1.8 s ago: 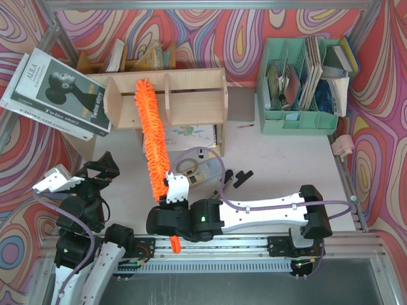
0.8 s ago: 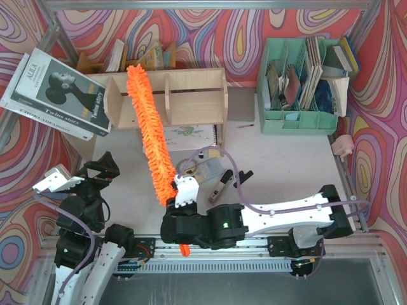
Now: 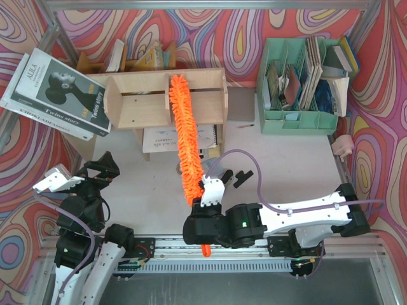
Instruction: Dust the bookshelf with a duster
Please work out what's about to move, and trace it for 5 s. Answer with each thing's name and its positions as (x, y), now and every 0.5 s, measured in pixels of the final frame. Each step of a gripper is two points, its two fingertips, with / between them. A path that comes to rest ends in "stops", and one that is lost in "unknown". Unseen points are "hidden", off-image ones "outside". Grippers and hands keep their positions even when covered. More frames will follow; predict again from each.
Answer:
orange duster: (190, 160) (210, 160) (212, 160) (203, 160) (186, 157) (207, 157) (216, 153) (210, 153) (194, 158) (193, 153) (214, 133)
robot's right gripper: (190, 220)/(197, 218) (202, 218)/(209, 218) (187, 219)/(193, 218) (203, 216)/(209, 216) (181, 215)/(188, 214) (204, 211)/(211, 212) (205, 207)/(212, 208) (201, 209)/(207, 210) (181, 215)/(187, 214) (198, 212)/(204, 212) (202, 194)/(209, 193)

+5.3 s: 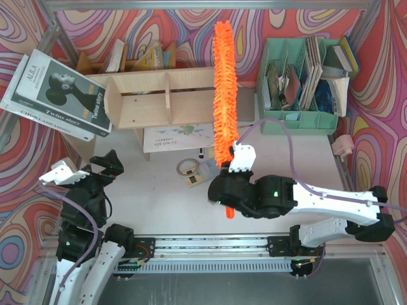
orange duster: (226, 117) (233, 88) (244, 86) (245, 109) (238, 129) (236, 134) (236, 124) (235, 139) (237, 139) (237, 135) (236, 147)
robot's left gripper: (92, 162)/(113, 150) (102, 156)/(126, 147) (95, 157)/(119, 147) (94, 160)/(117, 149) stops
robot's right gripper: (219, 179)/(225, 179) (231, 153)/(238, 151) (240, 151)/(247, 150) (240, 180)/(246, 180) (233, 183)/(239, 182) (235, 185)/(241, 184) (232, 179)/(238, 178) (233, 189)/(239, 188) (233, 189)/(239, 189) (230, 184)/(235, 184) (232, 192)/(237, 192)

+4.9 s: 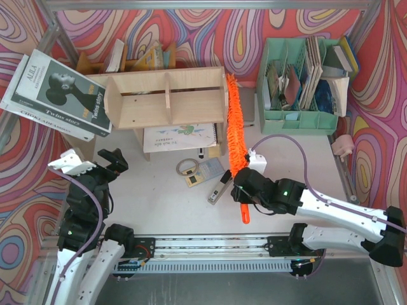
orange duster: (237, 146) (235, 150) (234, 148) (235, 158) (233, 152) (232, 150) (231, 167) (232, 162) (230, 130) (221, 109) (172, 146)
robot's right gripper: (232, 193)/(238, 194) (230, 188)/(236, 188) (231, 198)/(237, 198) (232, 201)/(237, 201) (231, 202)/(237, 202) (230, 200)/(236, 200) (230, 210)/(235, 210) (233, 208)/(239, 208) (236, 178)/(242, 178) (227, 172)/(232, 169) (211, 203)/(215, 198)

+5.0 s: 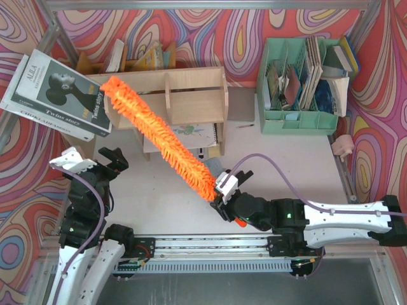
orange duster: (170, 147) (174, 173) (180, 182) (191, 184) (205, 180) (211, 177) (187, 179) (206, 172) (196, 174) (207, 176) (194, 182)
robot's right gripper: (211, 204)/(215, 199) (215, 218)/(219, 213) (217, 225)/(221, 220) (226, 229)/(230, 225) (227, 226)/(231, 222) (234, 221)/(239, 218) (207, 225)/(212, 221) (224, 218)/(229, 215) (208, 220)/(214, 217) (220, 220)/(226, 218) (203, 226)/(209, 223)

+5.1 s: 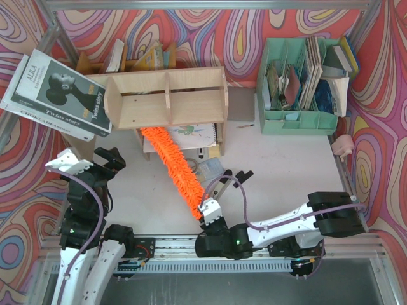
orange duster: (188, 184) (205, 178) (186, 183) (223, 175) (225, 176) (222, 172) (218, 169) (218, 167) (218, 166) (209, 162) (199, 159)
robot's right gripper: (205, 225)/(211, 222) (216, 222)/(222, 220) (205, 226)/(210, 222) (225, 219)/(231, 218) (226, 218)/(232, 218) (223, 217)/(229, 217) (219, 215)/(225, 214) (219, 215)/(225, 214) (219, 212)/(225, 212) (217, 211)/(223, 211) (204, 210)/(210, 208)

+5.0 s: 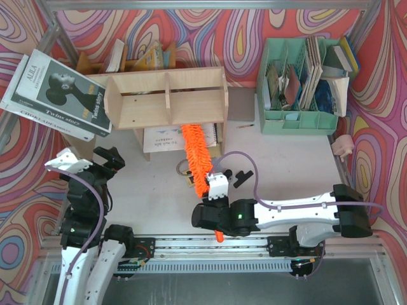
orange duster: (200, 159) (190, 158) (181, 158) (175, 165) (177, 172) (176, 178) (178, 181) (193, 174) (206, 168) (196, 175) (185, 183)
robot's right gripper: (205, 209)/(211, 208) (197, 210)/(203, 208) (196, 210)/(201, 208) (187, 214)/(192, 211) (195, 220)/(201, 217) (194, 225)/(199, 222) (199, 228)/(204, 224) (201, 227)/(206, 223) (217, 217)/(223, 216) (198, 224)/(204, 221) (211, 229)/(216, 225)

